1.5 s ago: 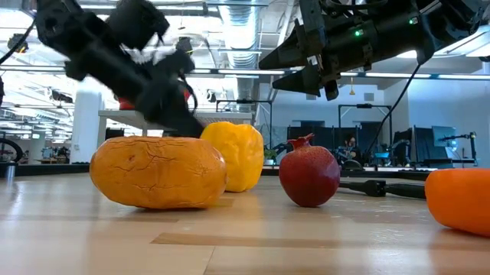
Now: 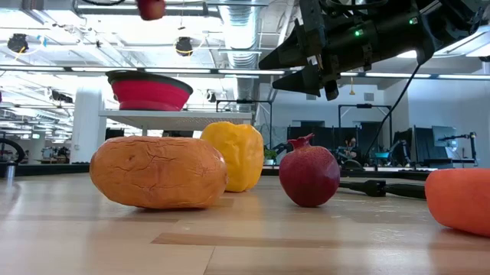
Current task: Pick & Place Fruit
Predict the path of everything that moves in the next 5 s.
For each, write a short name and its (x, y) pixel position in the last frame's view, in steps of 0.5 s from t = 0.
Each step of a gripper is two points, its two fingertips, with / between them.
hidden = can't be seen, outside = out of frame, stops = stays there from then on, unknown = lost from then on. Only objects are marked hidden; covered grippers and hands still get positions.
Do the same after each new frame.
red apple: (151, 7) (146, 12) (140, 17) (137, 21) hidden hidden hidden hidden hidden hidden hidden
robot's left gripper: outside outside/(141, 5) (126, 14)/(143, 18) (149, 18)/(163, 17) (145, 54)/(157, 54) (136, 84)/(148, 86) (125, 91)/(140, 95) (128, 85)/(144, 89) (152, 30)/(152, 7) outside (168, 25)/outside
robot's right gripper: (258, 67)/(270, 86) (258, 67)/(270, 86) (258, 67)/(270, 86) (258, 65)/(270, 85) (257, 63)/(270, 83) (257, 63)/(270, 83) (257, 63)/(270, 83) (257, 63)/(270, 83) (254, 61)/(261, 80) (250, 64)/(250, 80) (216, 139)/(219, 146)

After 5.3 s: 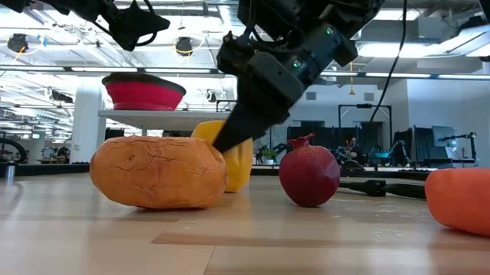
yellow bell pepper: (222, 157) (214, 110) (207, 63) (200, 31) (197, 23) (198, 24) (198, 27) (196, 28) (186, 29) (167, 33) (155, 42)
robot's left gripper: (168, 24)/outside (167, 44)/(149, 20) (171, 17)/outside (190, 47)/(181, 29) (205, 51)/(209, 35) (206, 45)/(215, 33) (206, 44)/(215, 34) (205, 42)/(214, 30) (192, 25)/(198, 11) (156, 8)/(169, 7) (148, 65)/(163, 69)
robot's right gripper: (210, 150)/(214, 156) (205, 110)/(210, 120) (188, 6)/(194, 29) (188, 21)/(203, 40) outside/(198, 23) (186, 10)/(204, 34) (185, 14)/(204, 39) (189, 5)/(212, 37) outside/(271, 14) (231, 43)/(258, 49) (230, 38)/(256, 46)

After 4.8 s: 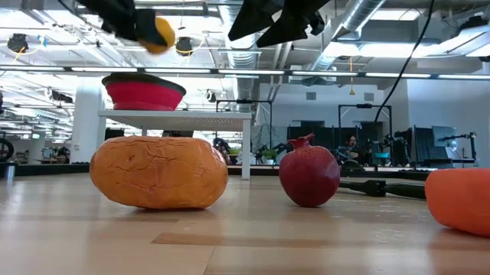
yellow bell pepper: (156, 35) (154, 52) (151, 68) (156, 77) (162, 83) (167, 88) stops
dark red pomegranate: (309, 174) (309, 174) (309, 174) (309, 174) (309, 174) (309, 174) (309, 174) (309, 173) (299, 153) (252, 88) (214, 33)
robot's left gripper: (151, 45)/(166, 47) (146, 72)/(162, 77) (142, 76)/(159, 81) (139, 80)/(156, 84) (140, 74)/(156, 76) (173, 49)/(170, 36) (169, 20)/outside (184, 40)/(170, 17) (187, 42)/(174, 20) outside (198, 10)/(187, 7)
robot's right gripper: (230, 38)/(257, 46) (230, 38)/(256, 46) (231, 37)/(256, 45) (231, 37)/(256, 45) (231, 37)/(256, 45) (235, 51)/(254, 54) (297, 97)/(277, 118) (308, 199)/(280, 202) (294, 164)/(282, 173) (201, 27)/(200, 46) (200, 26)/(200, 46)

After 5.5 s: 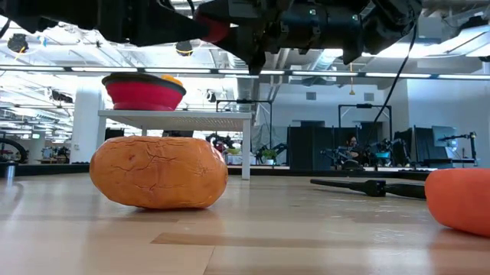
dark red pomegranate: (212, 23) (211, 20) (211, 18) (204, 14) (164, 9) (126, 27) hidden hidden hidden hidden hidden
robot's left gripper: (212, 30)/(210, 31) (214, 19)/(212, 16) (214, 16)/(212, 13) (212, 16)/(210, 12) (156, 1)/(165, 4) (118, 29)/(131, 34) (125, 50)/(138, 57) (136, 50)/(148, 55) (139, 73)/(151, 74) (134, 84)/(148, 86) (142, 61)/(154, 61)
robot's right gripper: (199, 10)/(199, 32) (199, 7)/(199, 30) (202, 7)/(199, 38) (219, 81)/(220, 112) (205, 66)/(212, 94) (203, 59)/(210, 87) stops

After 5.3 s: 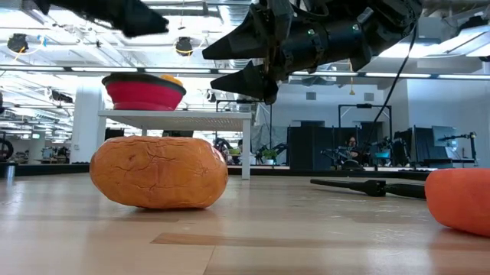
round crimson fruit: hidden hidden hidden hidden hidden (77, 47) (139, 36) (164, 44) (158, 57) (149, 77) hidden
robot's left gripper: (169, 30)/(169, 23) (138, 20)/(109, 6) outside outside outside (14, 104)/outside (174, 16)/(172, 6) (165, 44)/(159, 52) (164, 56)/(150, 62) (156, 77)/(139, 80) (158, 83)/(138, 87)
robot's right gripper: (202, 56)/(210, 85) (202, 55)/(209, 84) (201, 50)/(208, 79) (199, 39)/(206, 69) stops

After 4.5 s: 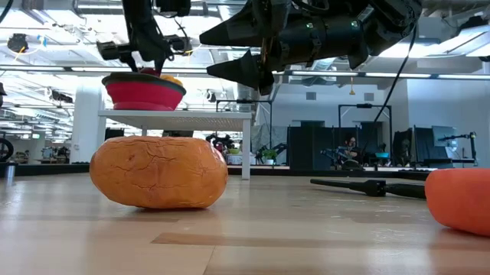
cracked orange papaya: (158, 173) (158, 173) (158, 173) (158, 173) (158, 173) (158, 173) (158, 173) (148, 167) (160, 127) (161, 1) (152, 0)
robot's left gripper: (156, 77)/(139, 80) (158, 83)/(138, 87) (152, 64)/(133, 71) (153, 34)/(146, 45) (159, 20)/(147, 16) (147, 82)/(90, 56) (193, 121)/(140, 113) (182, 176)/(152, 172) (180, 168)/(166, 161) outside (143, 16)/(153, 14)
robot's right gripper: (200, 39)/(206, 70) (200, 39)/(206, 70) (199, 37)/(205, 68) (199, 37)/(205, 66) (234, 42)/(237, 66) (230, 32)/(239, 56) outside/(235, 17) outside outside outside outside/(233, 23)

